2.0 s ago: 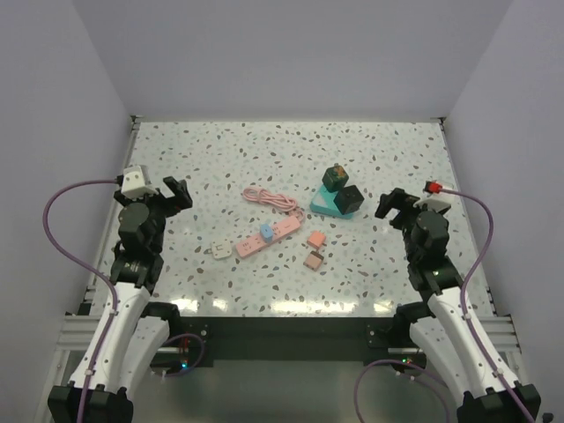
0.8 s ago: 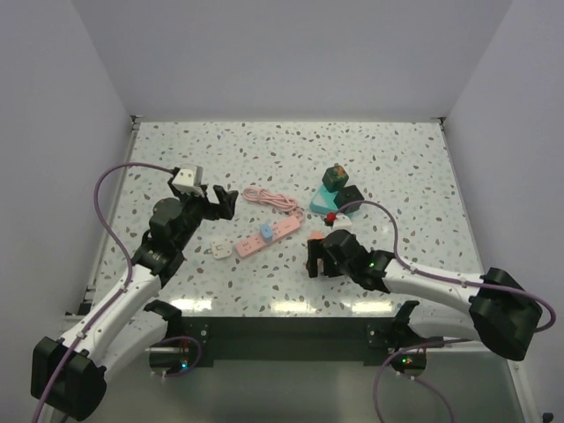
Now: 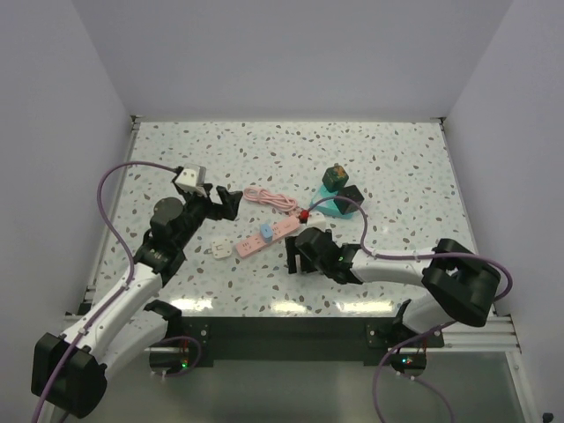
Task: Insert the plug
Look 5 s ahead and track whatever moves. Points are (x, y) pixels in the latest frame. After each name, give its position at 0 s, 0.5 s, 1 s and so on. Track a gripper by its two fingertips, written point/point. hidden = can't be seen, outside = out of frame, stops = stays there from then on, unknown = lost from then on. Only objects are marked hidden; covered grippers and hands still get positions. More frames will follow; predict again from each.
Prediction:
pink and brown plug: hidden hidden (301, 243) (284, 249) (276, 249) (276, 246) (274, 230) (260, 218) (257, 220) (261, 225) (265, 227)
robot's left gripper: (212, 185)/(241, 192) (215, 187)/(243, 195) (236, 208)/(256, 218) (256, 231)/(268, 243) (267, 243)/(277, 254) (278, 248)/(280, 250) (274, 231)/(275, 236) (255, 213)/(257, 221) (255, 216)/(257, 225) (260, 223)/(260, 232) (264, 225)/(264, 234)
robot's right gripper: (288, 261)/(313, 255) (305, 262)/(317, 258) (298, 249)/(307, 240) (282, 256)/(288, 243) (275, 256)/(280, 242) (275, 257)/(279, 243) (270, 255)/(283, 228) (268, 227)/(278, 204) (272, 238)/(274, 216) (269, 237)/(270, 215) (267, 239)/(267, 220)

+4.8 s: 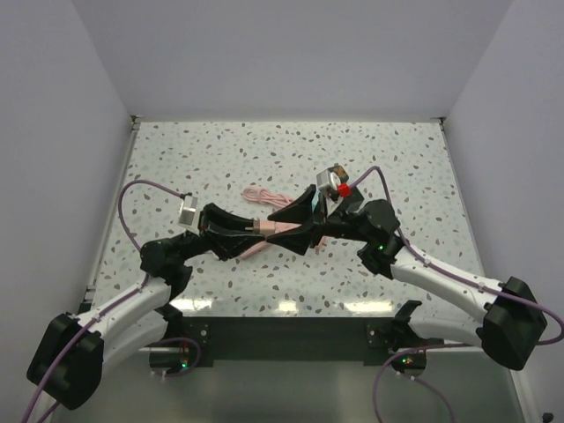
pink and brown plug: (264, 227) (265, 228) (268, 228) (275, 202) (285, 207) hidden (289, 210) (290, 211) (289, 207) (290, 207) (292, 216)
coiled pink cord: (272, 200) (272, 200) (272, 200) (272, 200) (272, 200) (272, 200) (272, 200) (272, 200) (272, 200) (278, 202) (287, 206)
robot's left gripper: (264, 225)/(264, 234) (265, 226)/(265, 235) (266, 214)/(267, 244) (247, 205)/(263, 226) (238, 218)/(260, 228) (228, 220)/(252, 226) (231, 229)/(254, 235) (227, 230)/(250, 234) (231, 242)/(253, 246) (238, 253)/(259, 258) (246, 256)/(266, 261)
robot's right gripper: (268, 238)/(268, 218) (267, 236)/(267, 226) (272, 235)/(273, 225) (281, 195)/(286, 188) (285, 208)/(292, 203) (276, 224)/(281, 219) (268, 215)/(274, 210) (285, 213)/(291, 209) (289, 199)/(296, 195) (284, 204)/(290, 200) (286, 212)/(292, 208)

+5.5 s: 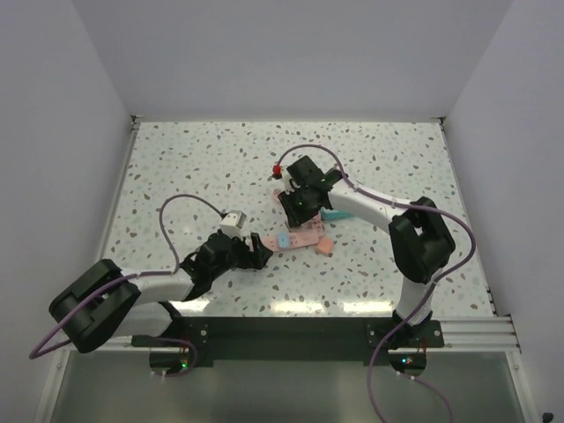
pink and brown plug: (293, 226) (293, 233) (292, 231) (294, 231) (303, 233) (307, 239) (306, 243) (299, 242) (298, 243) stops
orange plug: (324, 246) (330, 252) (330, 252) (330, 252) (331, 256) (335, 264) stops
coiled pink cord: (298, 210) (305, 215) (306, 216) (307, 216) (310, 219) (317, 231) (321, 239) stops
robot's left gripper: (250, 246)/(272, 251) (247, 241)/(269, 247) (249, 267)/(268, 274) (257, 272)/(276, 279) (265, 262)/(285, 268) (260, 240)/(281, 244) (263, 231)/(284, 237) (242, 228)/(263, 234) (239, 228)/(260, 234) stops
robot's right gripper: (291, 225)/(297, 221) (292, 233)/(298, 229) (290, 228)/(296, 225) (290, 229)/(296, 225) (306, 229)/(312, 225) (303, 242)/(309, 238) (306, 240)/(312, 236) (298, 241)/(303, 235) (301, 244)/(306, 239) (296, 245)/(302, 240) (295, 246)/(301, 241)

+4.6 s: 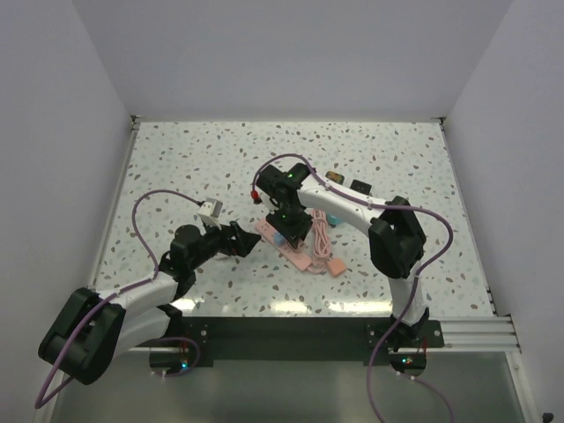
robot's left gripper: (239, 229)/(259, 235) (239, 230)/(259, 236) (239, 230)/(259, 236) (238, 231)/(258, 237) (238, 232)/(258, 238) (238, 231)/(258, 237) (237, 232)/(257, 239) (237, 233)/(257, 239) (236, 229)/(256, 237) (224, 223)/(248, 227) (204, 228)/(230, 225)
robot's right gripper: (296, 245)/(301, 240) (295, 247)/(300, 241) (294, 247)/(299, 241) (292, 245)/(297, 240) (292, 244)/(297, 239) (290, 243)/(296, 238) (287, 242)/(292, 237) (286, 243)/(292, 238) (285, 243)/(291, 237) (291, 241)/(305, 229) (275, 247)/(287, 235)

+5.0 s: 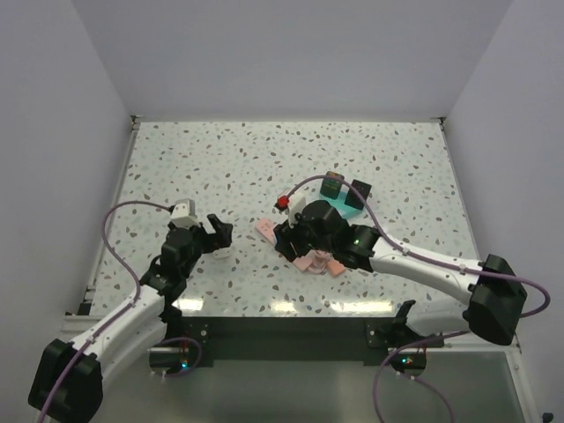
robot's left gripper: (204, 228)/(230, 225) (196, 234)/(222, 226) (178, 240)/(203, 227) (172, 243)/(197, 227) (170, 242)/(194, 225) (170, 242)/(194, 225) (171, 241)/(195, 224) (192, 230)/(216, 222) (199, 232)/(223, 225) (196, 231)/(221, 225) (193, 233)/(218, 225)
robot's right gripper: (275, 247)/(287, 235) (229, 263)/(242, 250) (214, 259)/(230, 247) (222, 256)/(242, 244) (216, 258)/(237, 245) (213, 258)/(233, 245) (217, 257)/(231, 247) (247, 246)/(252, 242) (231, 255)/(248, 243) (222, 260)/(245, 248) (220, 256)/(243, 245)

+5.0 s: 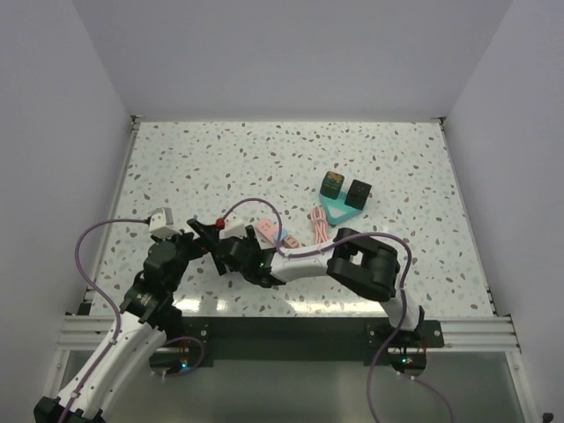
white plug: hidden hidden hidden (259, 237) (258, 241) (259, 244) (258, 254) (258, 260) (257, 262) (266, 249) (287, 233)
robot's left gripper: (193, 233)/(218, 225) (195, 232)/(219, 225) (212, 231)/(235, 232) (237, 234)/(254, 243) (250, 239)/(259, 247) (256, 246)/(257, 248) (259, 257)/(259, 260) (256, 261)/(256, 265) (255, 262)/(255, 266) (259, 250)/(256, 273) (254, 233)/(266, 246)
robot's right gripper: (220, 256)/(243, 245) (226, 247)/(242, 239) (248, 252)/(262, 239) (260, 255)/(272, 238) (259, 259)/(270, 241) (265, 260)/(271, 248) (274, 262)/(291, 232) (267, 260)/(278, 238) (262, 271)/(266, 258) (266, 264)/(267, 260) (296, 236)/(298, 232)

